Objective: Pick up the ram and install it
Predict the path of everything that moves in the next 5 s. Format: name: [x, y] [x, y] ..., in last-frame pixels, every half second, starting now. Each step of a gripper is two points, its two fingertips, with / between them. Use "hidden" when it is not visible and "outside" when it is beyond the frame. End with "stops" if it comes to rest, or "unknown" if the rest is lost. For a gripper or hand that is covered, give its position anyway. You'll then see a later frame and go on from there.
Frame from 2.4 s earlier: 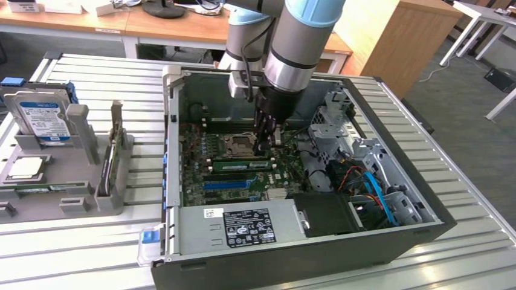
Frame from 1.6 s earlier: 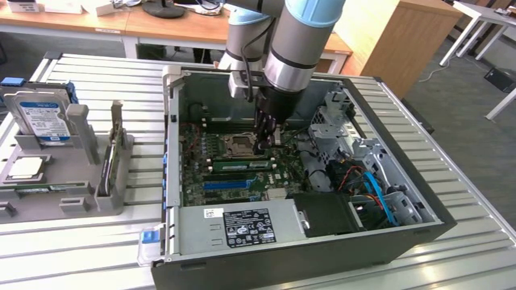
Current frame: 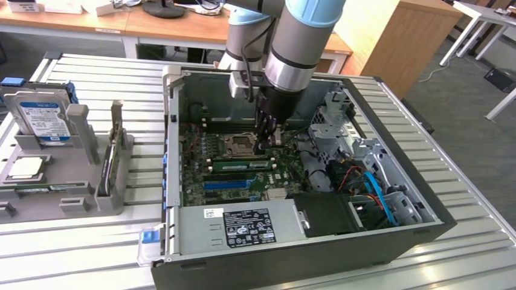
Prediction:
black robot gripper: [259, 155]/[259, 152] [259, 155]/[259, 152] [261, 155]/[261, 152] [264, 155]/[264, 152] [265, 155]/[265, 152] [266, 155]/[266, 152] [268, 155]/[268, 152] [269, 155]/[269, 152] stops

